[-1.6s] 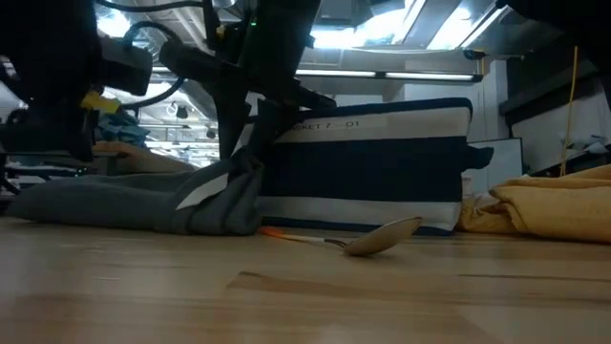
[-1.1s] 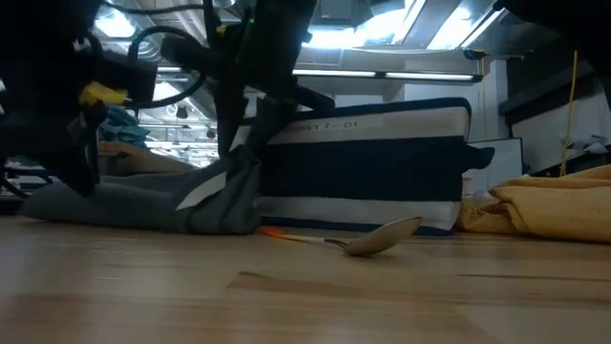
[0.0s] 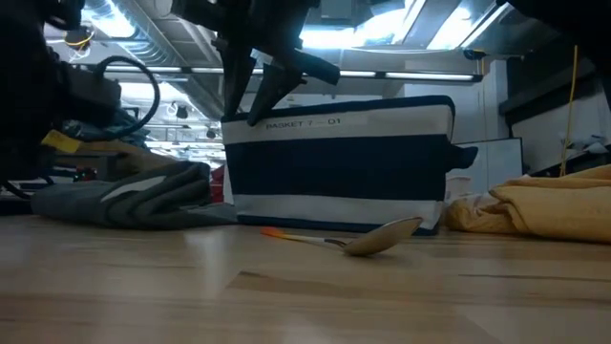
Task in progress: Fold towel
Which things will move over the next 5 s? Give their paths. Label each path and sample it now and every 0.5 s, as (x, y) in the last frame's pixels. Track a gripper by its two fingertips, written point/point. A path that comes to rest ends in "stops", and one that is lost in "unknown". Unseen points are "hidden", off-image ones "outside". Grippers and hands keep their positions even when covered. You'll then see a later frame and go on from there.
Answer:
gray towel: (132, 199) (141, 199) (151, 200) (160, 201) (149, 204) (137, 206) (126, 209) stops
navy and white striped basket: (339, 165) (345, 168) (352, 170) (358, 173) (343, 173) (327, 173) (312, 173) stops
robot's left gripper: (49, 167)/(48, 170) (96, 192)/(95, 194) (89, 195)/(88, 196) (99, 182)/(99, 184) (137, 208)/(137, 209) (34, 237)/(32, 238) outside outside outside outside outside
robot's right gripper: (229, 120)/(250, 125) (265, 140)/(285, 142) (317, 143)/(334, 139) (318, 140)/(334, 136) (319, 142)/(335, 138) (318, 149)/(335, 149) (299, 142)/(315, 139) (264, 141)/(283, 147) (196, 114)/(220, 129) (183, 132)/(211, 151) (173, 155)/(202, 172)

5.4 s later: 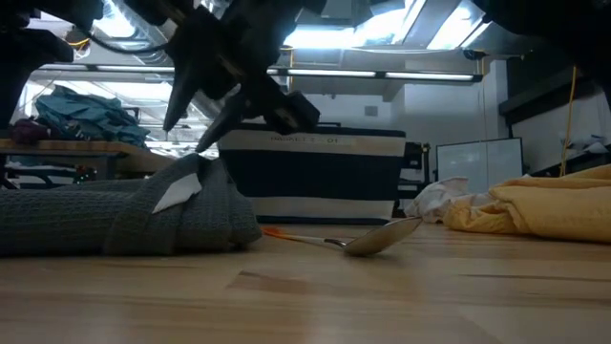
gray towel: (124, 211) (124, 211) (124, 211) (124, 211) (124, 211) (124, 211) (124, 211) (124, 211) (123, 212) (118, 214) (119, 198)
robot's left gripper: outside outside outside outside outside outside (21, 124)/outside outside outside outside outside
robot's right gripper: (167, 130)/(197, 151) (155, 133)/(184, 152) (150, 137)/(178, 154) (140, 126)/(201, 165) (147, 135)/(204, 169) (147, 135)/(204, 169) (143, 127)/(197, 165) (160, 162)/(212, 191) (174, 180)/(209, 201) (185, 187)/(191, 191) (164, 138)/(165, 140)

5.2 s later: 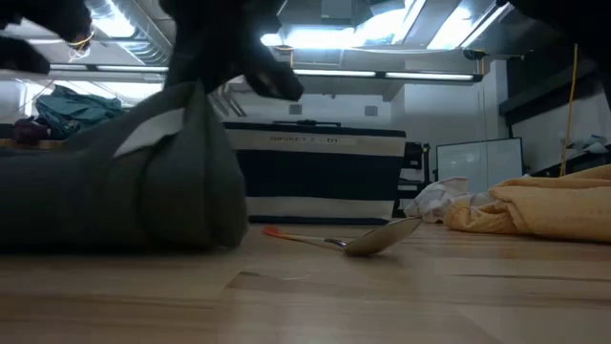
gray towel: (121, 186) (126, 173) (130, 160) (132, 155) (126, 180) (122, 201) (122, 202) (121, 203) (120, 203) (138, 201) (143, 201)
robot's left gripper: outside outside outside (12, 59)/(12, 59) (67, 134)/(66, 134) (63, 179)/(59, 184) (58, 178)/(52, 185) (48, 179)/(40, 179) (66, 209)/(63, 210) (104, 207)/(104, 208) (114, 191)/(114, 193)
robot's right gripper: (169, 107)/(172, 109) (186, 90)/(188, 91) outside (208, 47)/(210, 49) (238, 142)/(244, 144) (234, 173)/(245, 176) (224, 172)/(247, 179) (224, 172)/(247, 178) (218, 170)/(242, 180) (203, 115)/(229, 132) (227, 12)/(253, 40)

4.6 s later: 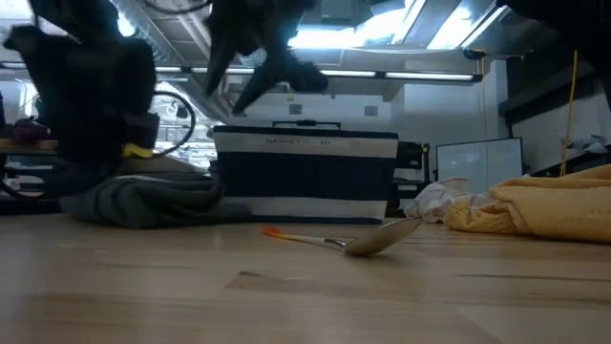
yellow towel: (544, 205) (544, 205) (544, 205) (544, 205) (544, 205) (544, 205) (544, 205) (538, 198) (528, 187) (518, 175) (450, 145)
robot's left gripper: (113, 201)/(113, 202) (113, 190)/(113, 191) (145, 159)/(145, 160) (156, 119)/(156, 118) (147, 115)/(147, 114) (146, 115)/(146, 113) (161, 107)/(162, 105) (163, 106)/(163, 104) (163, 106)/(163, 104) (164, 106)/(164, 104) (215, 49)/(215, 47)
robot's right gripper: (207, 93)/(233, 112) outside/(260, 24) outside/(379, 0) outside/(383, 6) outside (514, 3)/(531, 16) outside outside outside (501, 125)/(502, 125) outside

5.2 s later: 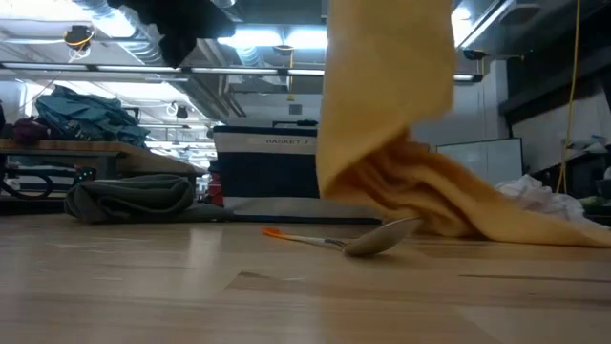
yellow towel: (412, 133) (420, 129) (399, 134) (381, 138) (365, 143) (355, 139) (322, 136) (288, 133) (277, 132) (265, 130) (254, 129)
spoon with orange handle: (353, 238) (353, 238) (353, 238) (353, 238) (353, 238) (353, 238) (344, 239) (334, 241) (325, 241) (316, 242) (307, 243)
robot's left gripper: (236, 35)/(235, 32) (283, 66)/(286, 48) (318, 68)/(320, 53) (330, 0)/outside (340, 52)/(346, 30) (307, 32)/(314, 23) (229, 24)/(232, 26) outside outside outside outside

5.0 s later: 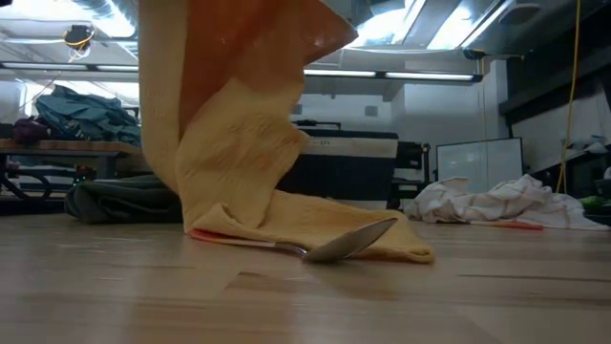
yellow towel: (254, 129) (241, 125) (204, 174) (196, 187) (196, 187) (196, 187) (195, 187) (195, 187) (193, 186) (190, 185) (186, 182)
robot's right gripper: outside outside outside (296, 52)/(315, 67) (315, 107)/(327, 102) (320, 120)/(328, 114) (320, 139)/(321, 128) (309, 145)/(311, 132) (310, 136)/(311, 135) (309, 127)/(309, 125) (298, 125)/(299, 123)

